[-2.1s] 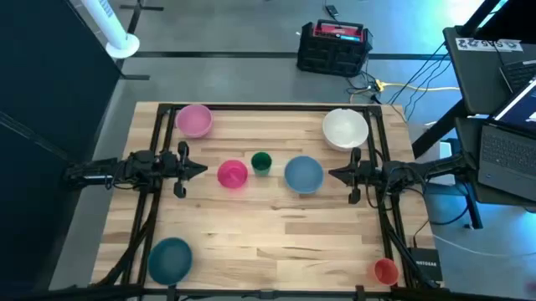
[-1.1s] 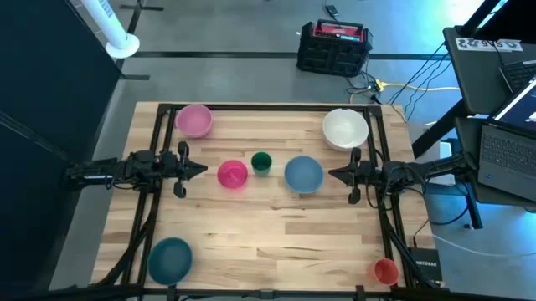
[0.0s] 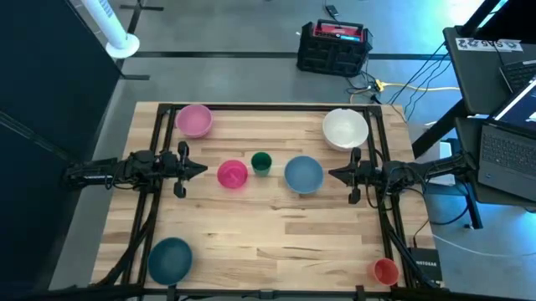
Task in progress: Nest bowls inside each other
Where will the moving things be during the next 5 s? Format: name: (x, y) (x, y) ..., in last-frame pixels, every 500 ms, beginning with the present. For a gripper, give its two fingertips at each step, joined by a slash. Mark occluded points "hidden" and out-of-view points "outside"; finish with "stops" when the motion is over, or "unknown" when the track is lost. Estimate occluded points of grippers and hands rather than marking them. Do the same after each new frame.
light blue bowl: (304, 175) (304, 175) (304, 175) (304, 175) (304, 175) (304, 175) (304, 175) (304, 175) (307, 177) (333, 134) (341, 129)
robot's right gripper: (329, 172)/(329, 172) (329, 172)/(329, 172) (329, 172)/(329, 172) (335, 154)/(335, 154) (329, 122)/(329, 122) (305, 138)/(306, 136) (307, 160)/(311, 151) (311, 168)/(315, 160) (311, 162)/(311, 162) (343, 118)/(343, 118) (357, 121)/(357, 121)

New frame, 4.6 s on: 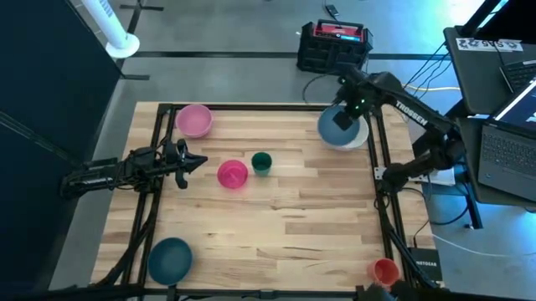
light blue bowl: (338, 125) (341, 130) (341, 135) stops
robot's left gripper: (207, 159)/(207, 159) (207, 159)/(207, 159) (207, 159)/(207, 159) (207, 159)/(207, 159) (207, 158)/(207, 158) (205, 153)/(205, 153) (197, 133)/(197, 133) (200, 124)/(203, 128) (201, 120)/(205, 125) (194, 121)/(197, 127) (197, 126)/(201, 133)
robot's right gripper: (350, 114)/(350, 114) (356, 121)/(356, 121) (353, 125)/(353, 125) (348, 131)/(350, 129) (340, 122)/(348, 117) (305, 124)/(310, 116) (295, 133)/(300, 125) stops

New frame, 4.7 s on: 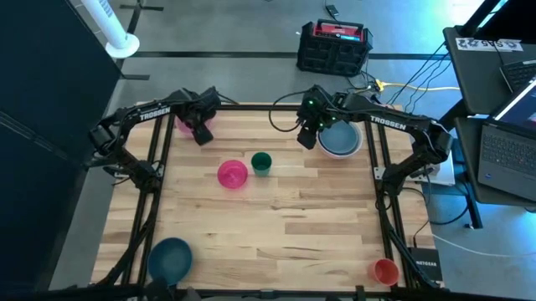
light pink bowl: (194, 121) (194, 121) (197, 121) (207, 123) (237, 154) (263, 188) (272, 202) stops
robot's left gripper: (196, 124)/(199, 130) (198, 128)/(201, 134) (202, 132)/(203, 134) (202, 140)/(202, 140) (235, 170)/(235, 170) (256, 213)/(256, 213) (262, 220)/(262, 220) (271, 217)/(270, 220) (235, 224)/(231, 229) (190, 247)/(186, 252) (192, 246)/(188, 250)
robot's right gripper: (298, 136)/(303, 127) (298, 136)/(303, 127) (299, 134)/(304, 126) (308, 125)/(314, 117) (321, 118)/(326, 110) (323, 120)/(327, 112) (323, 121)/(327, 112) (323, 122)/(327, 114) (323, 123)/(327, 115) (324, 130)/(327, 121) (325, 136)/(328, 128)

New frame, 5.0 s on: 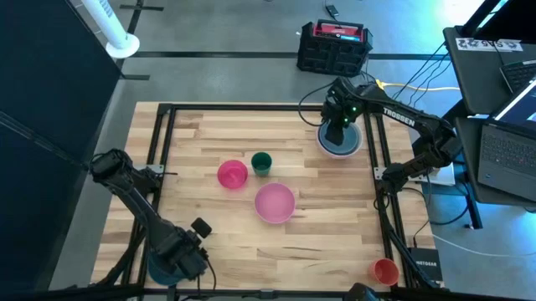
dark teal bowl: (170, 261) (177, 260) (194, 251) (246, 220) (273, 202) (271, 202) stops
robot's left gripper: (192, 246)/(188, 250) (196, 247)/(192, 250) (211, 232)/(211, 232) (255, 183)/(255, 183) (270, 182)/(270, 182) (273, 181)/(273, 181) (272, 186)/(272, 186) (270, 185)/(270, 189) (250, 177)/(249, 182) (228, 177)/(227, 182) (229, 180)/(228, 185)

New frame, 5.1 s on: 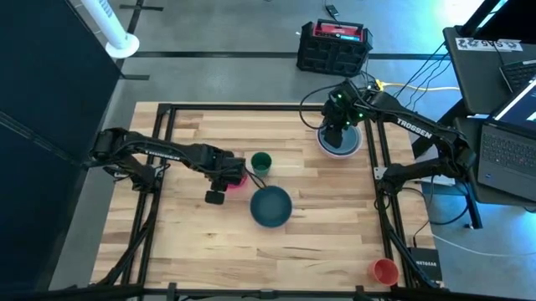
small hot pink bowl: (232, 174) (234, 175) (233, 175) (241, 178) (261, 183) (281, 188) (278, 203) (275, 204) stops
robot's left gripper: (228, 181)/(227, 185) (233, 183)/(232, 188) (233, 185)/(232, 190) (230, 186)/(230, 186) (258, 181)/(258, 181) (271, 205)/(271, 205) (267, 216)/(267, 216) (266, 216)/(266, 216) (267, 214)/(265, 217) (267, 213)/(264, 218) (256, 220)/(252, 224)

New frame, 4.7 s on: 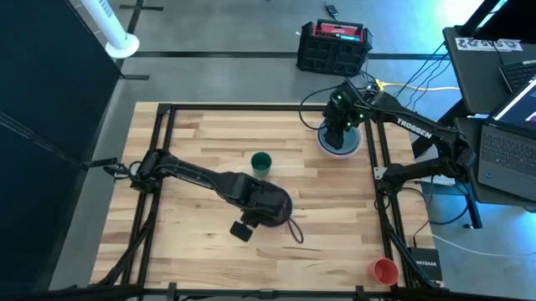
light pink bowl: (271, 207) (271, 207) (271, 207) (271, 207) (271, 206) (271, 203) (276, 188) (287, 165) (307, 137) (326, 120) (332, 126)
dark teal bowl: (271, 207) (271, 207) (271, 207) (271, 207) (271, 206) (271, 202) (276, 187) (287, 163) (307, 135) (326, 117) (331, 124)
small hot pink bowl: (273, 206) (273, 206) (273, 206) (273, 206) (273, 205) (273, 202) (277, 188) (288, 164) (308, 136) (326, 118) (332, 125)
robot's left gripper: (262, 214)/(259, 219) (258, 218)/(255, 223) (255, 218)/(251, 222) (258, 218)/(255, 222) (258, 219)/(255, 223) (258, 221)/(258, 222) (262, 206)/(262, 206) (271, 184)/(271, 184) (297, 153)/(297, 154) (318, 136)/(318, 137) (326, 144)/(326, 144)
robot's right gripper: (323, 136)/(326, 129) (323, 136)/(326, 129) (324, 136)/(326, 129) (323, 136)/(326, 129) (323, 136)/(326, 129) (323, 136)/(326, 129) (323, 132)/(326, 125) (334, 114)/(338, 106) (357, 95)/(364, 86) (360, 95)/(367, 89) (363, 100)/(370, 94)

